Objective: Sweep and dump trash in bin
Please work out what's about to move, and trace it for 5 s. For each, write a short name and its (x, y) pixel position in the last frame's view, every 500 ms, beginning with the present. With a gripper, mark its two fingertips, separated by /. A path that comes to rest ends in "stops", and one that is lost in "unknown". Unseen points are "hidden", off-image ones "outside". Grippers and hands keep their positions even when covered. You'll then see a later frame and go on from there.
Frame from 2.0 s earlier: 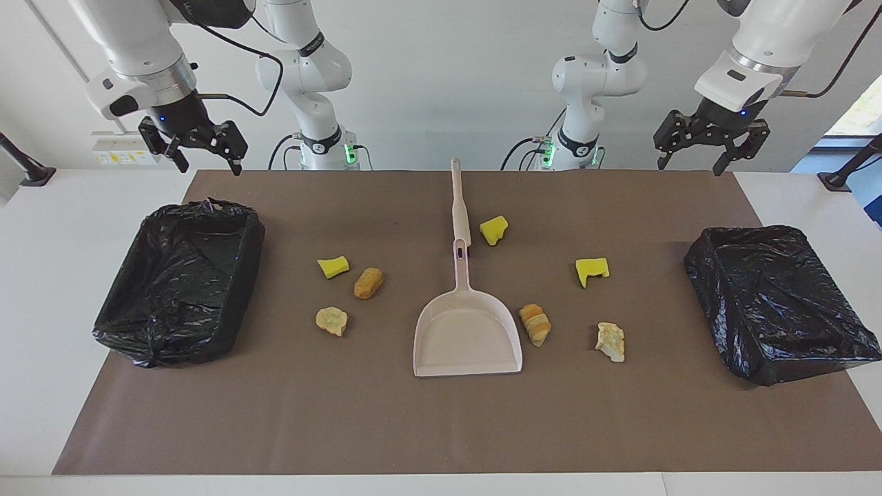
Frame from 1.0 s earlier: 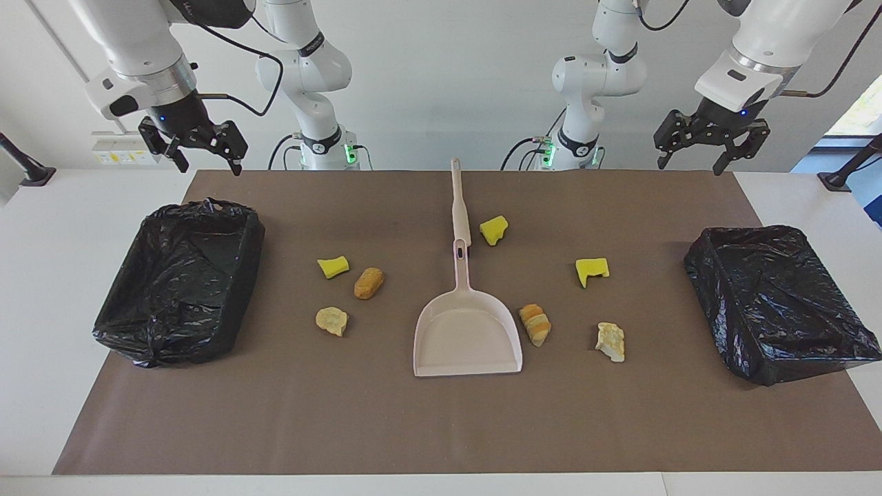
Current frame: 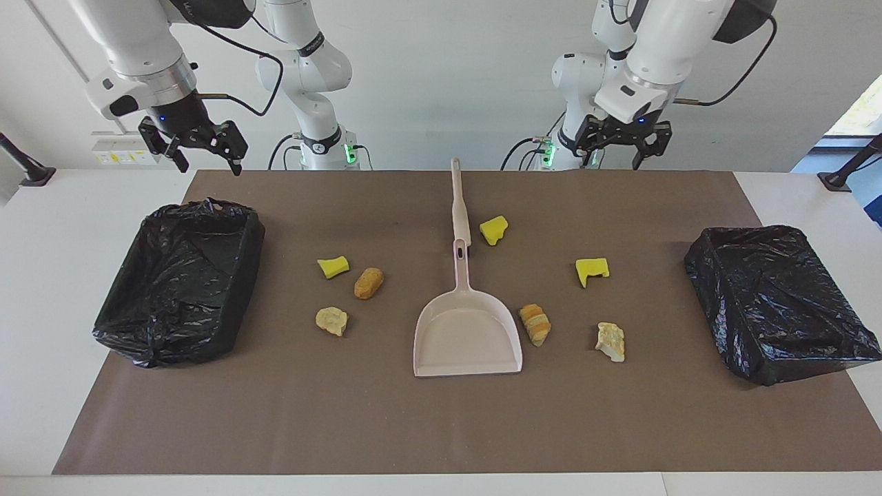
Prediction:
beige hand brush: (459, 205) (459, 205) (459, 205) (459, 205) (464, 209) (494, 232) (536, 253) (570, 269) (576, 295) (594, 320) (607, 329)
yellow-green sponge piece: (493, 229) (493, 229) (493, 229) (493, 229) (497, 229) (513, 233) (534, 236) stops
robot's left gripper: (589, 162)/(636, 166) (514, 172)/(555, 172) (470, 176)/(506, 176) (437, 182)/(470, 181) (451, 188)/(468, 187) (479, 201)/(488, 200) (524, 221)/(534, 220) (556, 229)/(565, 228) (558, 258)/(568, 257) (568, 285)/(577, 283) (580, 293)/(589, 291)
robot's right gripper: (187, 169)/(236, 172) (187, 169)/(236, 172) (187, 169)/(236, 172) (187, 169)/(236, 172) (187, 169)/(236, 172) (187, 169)/(236, 172) (186, 169)/(235, 172) (207, 177)/(258, 175) (326, 223)/(372, 222) (386, 242)/(428, 243) (425, 248)/(464, 247)

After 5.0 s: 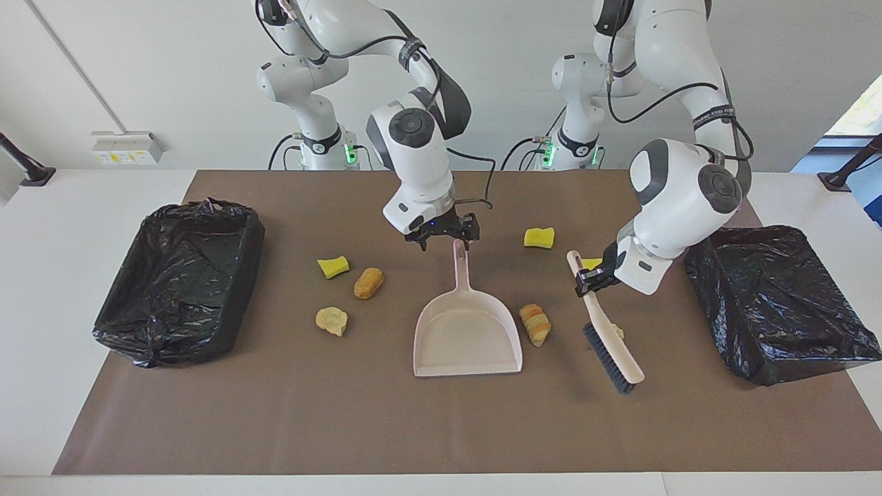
pink dustpan: (466, 322) (466, 322) (465, 322) (446, 325) (437, 294) (439, 263) (440, 252) stops
beige hand brush: (608, 329) (623, 332) (647, 347) (659, 350) (627, 320) (599, 279) (601, 252) (611, 240) (592, 235) (549, 233) (501, 244)
yellow-green sponge piece: (539, 237) (539, 237) (539, 237) (539, 237) (539, 237) (539, 237) (539, 237) (539, 237) (529, 235) (504, 229) (485, 231)
notched yellow sponge piece: (591, 270) (591, 270) (591, 270) (591, 270) (587, 262) (581, 249) (579, 244) (579, 244) (565, 242) (527, 240) (480, 253)
torn bread chunk: (611, 340) (611, 340) (611, 340) (611, 340) (597, 316) (576, 276) (568, 262) (568, 262) (562, 263) (543, 266) (496, 280)
robot's left gripper: (580, 293)/(590, 291) (600, 292)/(611, 291) (641, 303)/(654, 305) (662, 310)/(674, 314) (641, 293)/(652, 299) (619, 244)/(627, 250) (612, 220)/(621, 224) (609, 201)/(620, 201) (582, 203)/(592, 202) (530, 204)/(539, 202) (481, 217)/(490, 216)
robot's right gripper: (426, 249)/(465, 248) (441, 264)/(479, 263) (451, 268)/(467, 268) (432, 265)/(445, 264) (382, 233)/(395, 227) (380, 230)/(386, 219) (383, 240)/(386, 229) (386, 242)/(389, 231) stops

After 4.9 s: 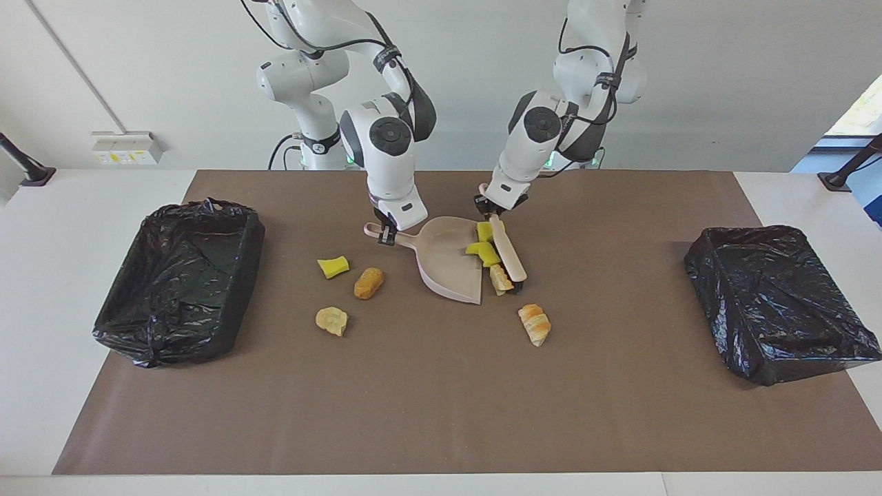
pink dustpan: (442, 255) (442, 255) (441, 258) (441, 261) (445, 262) (446, 262) (446, 262) (446, 262) (446, 262) (431, 268) (387, 277)
beige hand brush: (504, 245) (474, 237) (496, 246) (556, 288) (557, 293) (529, 280) (490, 254) (488, 238) (505, 230) (511, 213) (485, 185)
yellow-green sponge piece: (488, 231) (467, 225) (462, 233) (462, 237) (468, 240) (471, 241) (463, 238) (466, 242) (469, 246) (456, 252) (418, 256)
notched yellow sponge piece: (484, 254) (452, 251) (456, 251) (455, 255) (459, 258) (460, 258) (442, 252) (434, 250) (436, 251) (421, 255) (378, 262)
torn bread chunk: (500, 280) (460, 278) (462, 280) (456, 284) (455, 287) (456, 287) (444, 281) (438, 278) (438, 278) (422, 285) (375, 296)
striped croissant piece: (535, 324) (535, 324) (535, 324) (535, 324) (521, 314) (498, 298) (465, 270) (457, 262) (460, 265) (446, 270) (405, 278)
robot's left gripper: (486, 217)/(495, 216) (460, 204)/(469, 204) (476, 209)/(486, 209) (546, 249)/(556, 250) (578, 274)/(588, 277) (552, 258)/(561, 262) (498, 219)/(507, 223) (491, 207)/(500, 210) (497, 200)/(507, 199) (505, 180)/(515, 179) (474, 161)/(483, 160)
robot's right gripper: (390, 244)/(393, 233) (390, 244)/(393, 233) (388, 248)/(391, 237) (386, 247)/(391, 236) (393, 237)/(399, 228) (393, 237)/(399, 228) (393, 237)/(399, 228) (393, 237)/(399, 228) (393, 237)/(399, 228) (383, 242)/(390, 232) (327, 249)/(335, 237)

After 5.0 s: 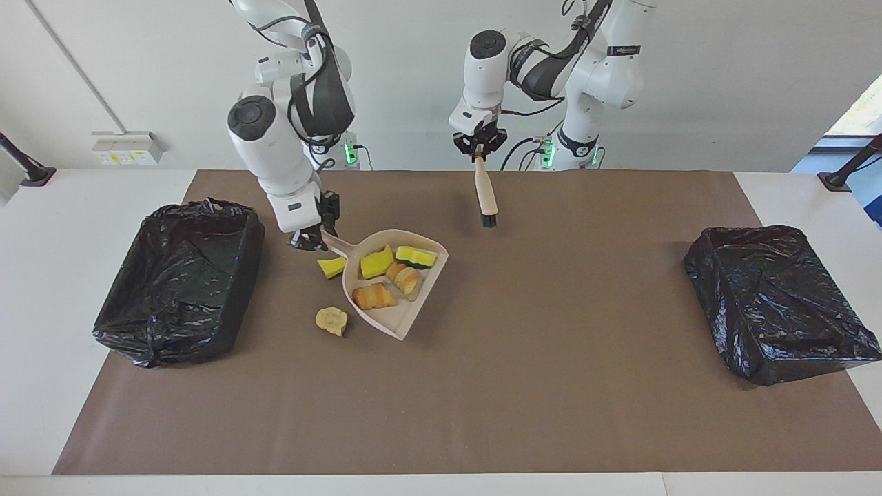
pink dustpan: (386, 277) (279, 264) (188, 250) (157, 256) (147, 259) (146, 260) (139, 262) (139, 259) (142, 241) (223, 238) (331, 269)
yellow-green sponge piece: (416, 256) (315, 242) (227, 227) (192, 233) (194, 237) (219, 238) stops
notched yellow sponge piece: (376, 262) (272, 251) (181, 236) (147, 244) (162, 255) (182, 266) (178, 268) (201, 276) (195, 278) (177, 282) (178, 281)
torn bread chunk: (373, 296) (264, 286) (173, 272) (150, 278) (183, 289) (209, 302) stops
striped croissant piece: (404, 278) (301, 267) (212, 252) (181, 258) (201, 266) (229, 257) stops
robot's left gripper: (473, 160)/(482, 159) (461, 160)/(469, 160) (460, 163)/(469, 162) (461, 181)/(491, 180) (526, 186)/(567, 188) (621, 169)/(668, 172) (638, 162)/(689, 167) stops
robot's right gripper: (325, 249)/(333, 237) (217, 236)/(228, 224) (113, 220)/(125, 208) (52, 227)/(63, 215) (66, 243)/(73, 229) (67, 243)/(72, 229) (62, 237)/(68, 222) (64, 237)/(70, 222) (64, 211)/(70, 196) (148, 180)/(157, 168) (275, 201)/(290, 194)

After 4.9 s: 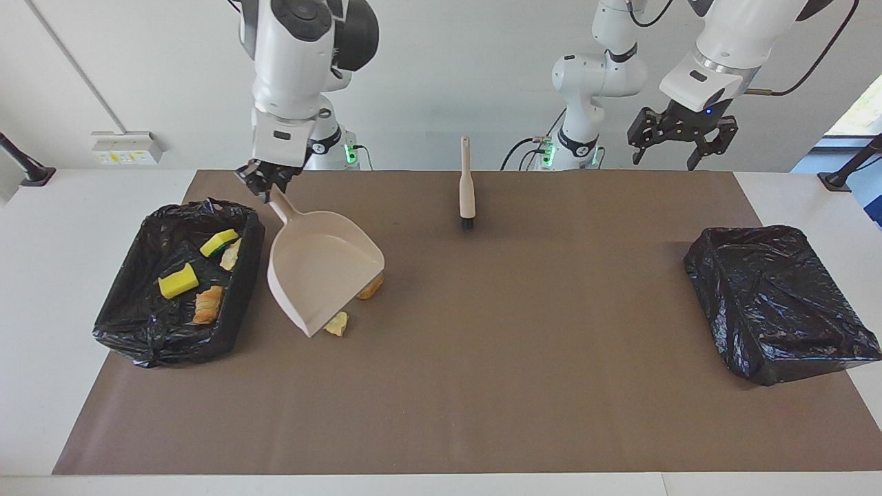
pink dustpan: (321, 265) (408, 305) (476, 320) (492, 328) (491, 328) (491, 328) (491, 328) (491, 328) (491, 328) (491, 328) (501, 325)
robot's left gripper: (639, 161)/(690, 165) (640, 161)/(690, 165) (656, 165)/(707, 169) (655, 166)/(707, 170) (643, 179)/(694, 185) (642, 188)/(694, 195) (596, 234)/(644, 242) (511, 274)/(553, 274) (468, 272)/(506, 273) (473, 280)/(501, 280) (497, 281)/(510, 283)
robot's right gripper: (259, 198)/(273, 191) (384, 240)/(399, 237) (466, 256)/(481, 256) (480, 269)/(494, 269) (479, 272)/(492, 271) (464, 265)/(500, 263) (447, 204)/(486, 203) (442, 152)/(476, 150) (446, 155)/(478, 152) (449, 161)/(480, 160) (451, 161)/(478, 161)

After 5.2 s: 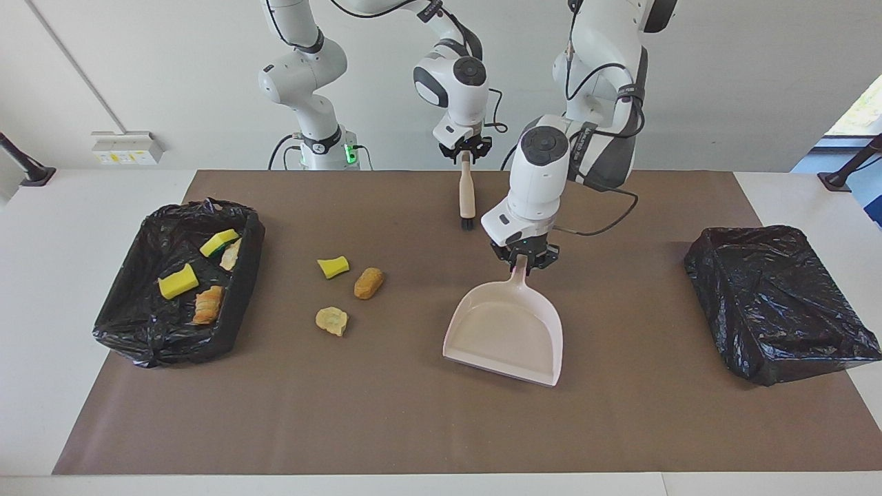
pink dustpan: (506, 324) (503, 302) (487, 292) (473, 285) (463, 285) (457, 280) (453, 274) (455, 269) (458, 269) (459, 277) (459, 282)
beige hand brush: (467, 186) (455, 183) (435, 178) (385, 201) (319, 237) (309, 253) (342, 254) (394, 248) (407, 241) (361, 253) (317, 280)
small yellow sponge piece: (332, 266) (332, 266) (332, 266) (332, 266) (332, 266) (339, 267) (364, 268) (422, 265) (463, 264) (462, 271) (462, 276)
brown oval bread roll: (368, 282) (368, 282) (368, 282) (368, 282) (368, 282) (368, 282) (380, 284) (415, 287) (438, 290) (443, 300) (445, 307)
robot's left gripper: (513, 270)/(527, 273) (541, 252)/(551, 260) (535, 263)/(540, 273) (517, 259)/(520, 269) (510, 265)/(513, 274) (506, 263)/(508, 273) (500, 256)/(503, 266) (500, 255)/(503, 265) (507, 252)/(509, 261) (506, 249)/(511, 258) (500, 257)/(507, 266)
robot's right gripper: (455, 162)/(474, 162) (463, 163)/(472, 163) (446, 151)/(454, 151) (378, 164)/(387, 165) (306, 208)/(316, 209) (295, 218)/(305, 219) (344, 223)/(353, 223) (398, 217)/(407, 216) (415, 209)/(424, 207) (352, 213)/(362, 211) (282, 272)/(293, 269)

